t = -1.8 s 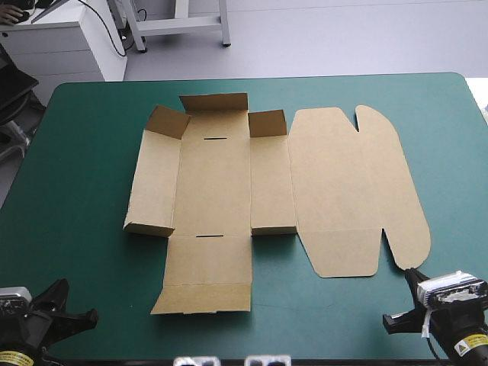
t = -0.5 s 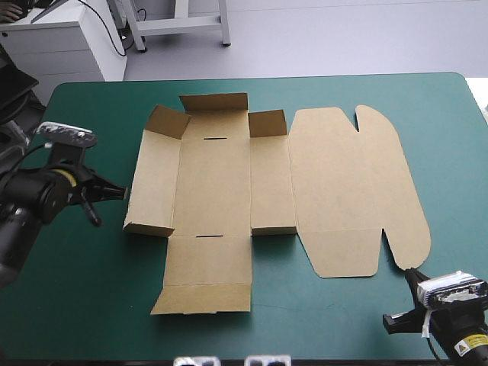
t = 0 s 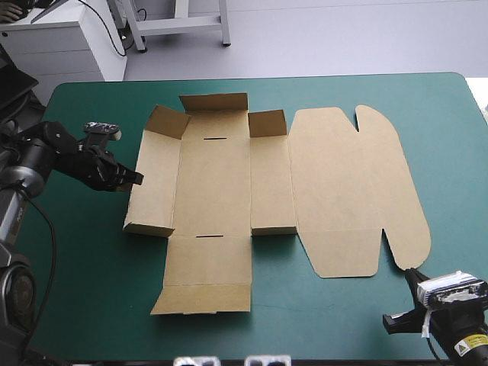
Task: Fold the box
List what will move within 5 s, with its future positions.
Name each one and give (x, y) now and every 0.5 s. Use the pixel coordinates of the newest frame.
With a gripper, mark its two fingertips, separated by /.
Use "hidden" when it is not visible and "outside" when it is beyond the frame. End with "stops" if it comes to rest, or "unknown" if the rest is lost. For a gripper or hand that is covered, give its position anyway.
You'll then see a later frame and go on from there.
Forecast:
brown cardboard box: (273, 197) (273, 197) (273, 197) (273, 197) (275, 198) (277, 204) (263, 221) (248, 245) (237, 252) (232, 252) (233, 252)
left gripper: (127, 188)/(143, 179) (127, 188)/(138, 182) (132, 192)/(140, 187) (155, 202)/(162, 197) (163, 196)/(169, 194) (173, 164)/(180, 166) (187, 153)/(193, 160) (190, 189)/(192, 199) (187, 205)/(186, 216) (190, 206)/(189, 216) (194, 205)/(192, 215)
right gripper: (384, 321)/(408, 270) (384, 321)/(408, 270) (384, 321)/(408, 270) (384, 321)/(408, 270) (384, 321)/(408, 270) (384, 321)/(408, 270) (384, 321)/(408, 270) (384, 321)/(408, 270) (384, 321)/(408, 270) (386, 306)/(410, 256) (382, 250)/(406, 212)

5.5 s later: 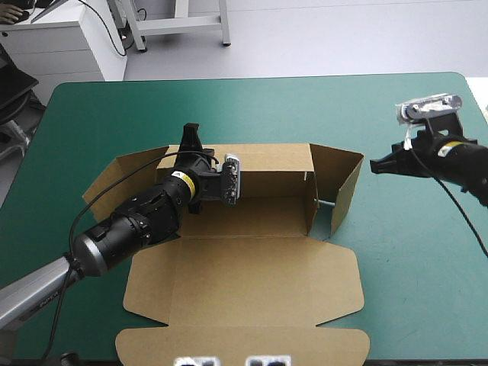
brown cardboard box: (233, 252) (232, 251) (231, 250) (229, 251) (228, 252) (226, 252) (227, 252) (231, 250) (235, 248) (246, 248) (257, 247)
left gripper: (196, 204)/(194, 213) (198, 199)/(197, 209) (199, 198)/(198, 207) (197, 201)/(195, 210) (195, 202)/(193, 212) (194, 204)/(192, 213) (197, 203)/(195, 213) (200, 201)/(199, 210) (202, 200)/(201, 210) (207, 211)/(207, 221) (215, 211)/(217, 235)
right gripper: (371, 165)/(394, 146) (354, 160)/(371, 149) (332, 166)/(346, 159) (308, 209)/(319, 187) (302, 226)/(307, 201) (300, 234)/(299, 209) (294, 218)/(298, 196) (296, 212)/(304, 189) (296, 207)/(307, 185) (294, 199)/(308, 178) (291, 189)/(307, 170)

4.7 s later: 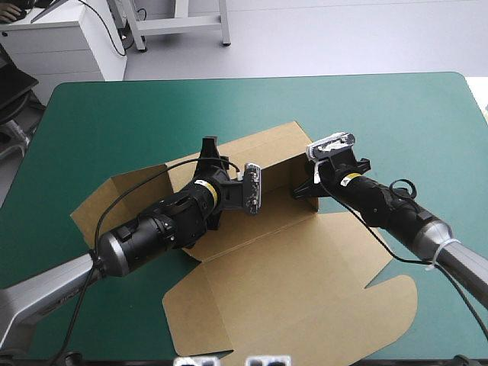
brown cardboard box: (255, 249) (259, 245) (272, 242) (287, 239) (298, 237) (296, 239) (296, 242) (297, 244) (297, 244) (297, 244) (295, 236)
left gripper: (213, 220)/(213, 230) (217, 203)/(221, 241) (183, 184)/(192, 221) (143, 164)/(157, 195) (111, 159)/(130, 189) (110, 199)/(130, 246) (103, 211)/(127, 254) (100, 217)/(126, 258) stops
right gripper: (292, 193)/(308, 172) (289, 184)/(307, 168) (303, 170)/(319, 160) (321, 156)/(333, 151) (334, 145)/(343, 145) (332, 150)/(342, 149) (330, 150)/(346, 146) (329, 152)/(347, 146) (329, 155)/(347, 149) (328, 158)/(346, 152) (331, 152)/(346, 146)

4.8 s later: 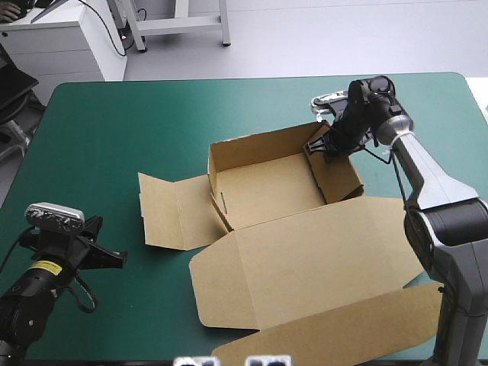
brown cardboard box: (297, 244) (294, 228) (292, 211) (310, 172) (320, 158) (314, 158) (317, 166) (320, 174) (323, 181) (324, 187) (315, 189)
left gripper: (100, 217)/(126, 258) (99, 217)/(126, 257) (99, 216)/(126, 256) (97, 206)/(124, 245) (96, 184)/(125, 219) (102, 131)/(127, 149) (151, 130)/(162, 140) (189, 128)/(190, 133) (199, 123)/(200, 128) (208, 117)/(209, 124) (209, 116)/(210, 122)
right gripper: (328, 160)/(345, 153) (334, 143)/(347, 139) (341, 125)/(351, 124) (376, 97)/(387, 97) (393, 88)/(405, 88) (389, 89)/(400, 89) (380, 92)/(392, 92) (373, 95)/(384, 94) (368, 98)/(380, 97) (363, 101)/(375, 100) (350, 104)/(362, 103)

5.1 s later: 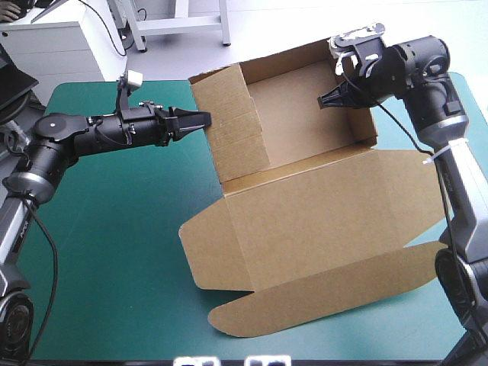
brown cardboard box: (313, 190) (307, 190) (303, 189) (293, 197) (272, 209) (262, 231) (263, 227) (268, 229) (273, 231) stops
left gripper: (210, 116)/(210, 122) (206, 127)/(210, 121) (205, 129)/(215, 118) (193, 136)/(207, 126) (177, 140)/(188, 136) (180, 160)/(189, 159) (184, 161)/(193, 159) (186, 162)/(201, 161) (189, 164)/(209, 163) (185, 151)/(208, 148) (177, 130)/(203, 125)
right gripper: (346, 105)/(358, 104) (338, 105)/(349, 104) (334, 105)/(345, 104) (322, 110)/(333, 108) (310, 122)/(320, 120) (301, 150)/(310, 148) (302, 153)/(311, 151) (298, 153)/(314, 149) (294, 153)/(318, 146) (294, 143)/(321, 137) (296, 127)/(326, 124)

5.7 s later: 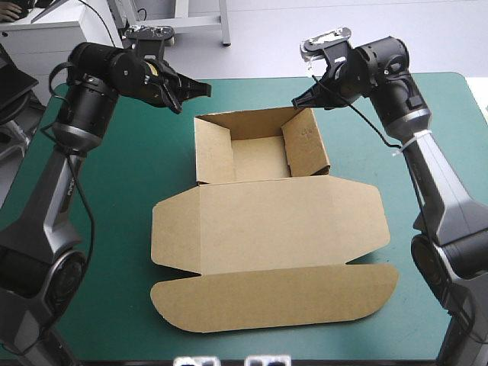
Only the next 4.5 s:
brown cardboard box: (270, 226) (270, 226) (270, 227) (270, 226) (297, 214) (383, 195) (395, 192) stops
left gripper: (166, 104)/(197, 95) (112, 119)/(149, 134) (85, 191)/(115, 222) (73, 260)/(98, 301) (73, 281)/(97, 324) (73, 284)/(97, 326) (73, 284)/(97, 326) (72, 282)/(96, 325) (70, 280)/(94, 323) (69, 278)/(94, 322)
right gripper: (299, 107)/(331, 108) (297, 112)/(329, 111) (305, 139)/(327, 135) (311, 156)/(322, 153) (336, 146)/(345, 144) (447, 149)/(456, 149) (451, 148)/(479, 151) (440, 126)/(473, 123) (431, 101)/(466, 89) (407, 128)/(439, 99)

